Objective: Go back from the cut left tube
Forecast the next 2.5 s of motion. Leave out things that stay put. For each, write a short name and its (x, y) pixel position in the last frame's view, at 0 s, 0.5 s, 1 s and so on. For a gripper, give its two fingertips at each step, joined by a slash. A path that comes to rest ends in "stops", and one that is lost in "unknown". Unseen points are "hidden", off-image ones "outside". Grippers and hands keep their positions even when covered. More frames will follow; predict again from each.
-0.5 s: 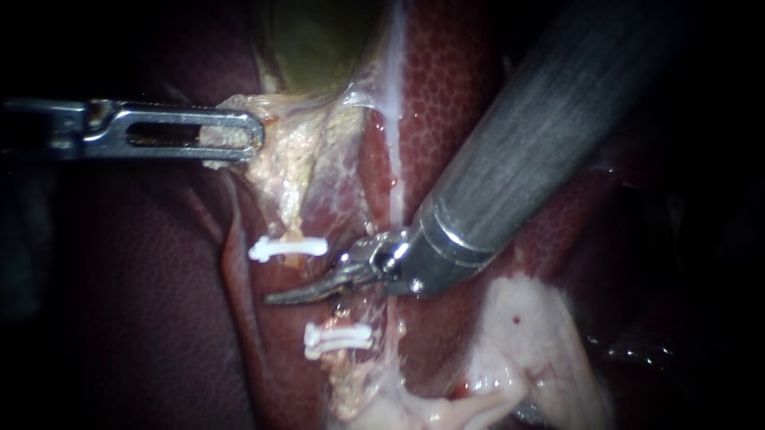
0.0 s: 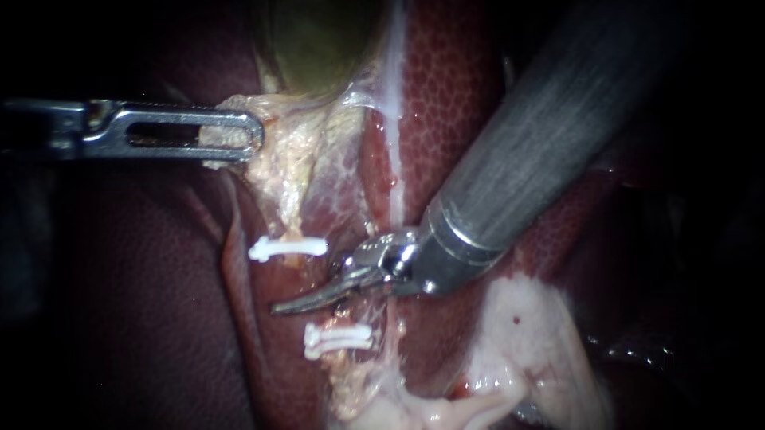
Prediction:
left gripper: (263, 133)/(258, 142) (263, 133)/(258, 142) (263, 133)/(258, 142) (263, 133)/(258, 142) (267, 133)/(262, 143) (279, 136)/(274, 147)
right gripper: (270, 309)/(273, 313) (292, 302)/(298, 330) (314, 295)/(324, 346) (397, 256)/(412, 312) (438, 218)/(455, 280) (448, 211)/(465, 275)

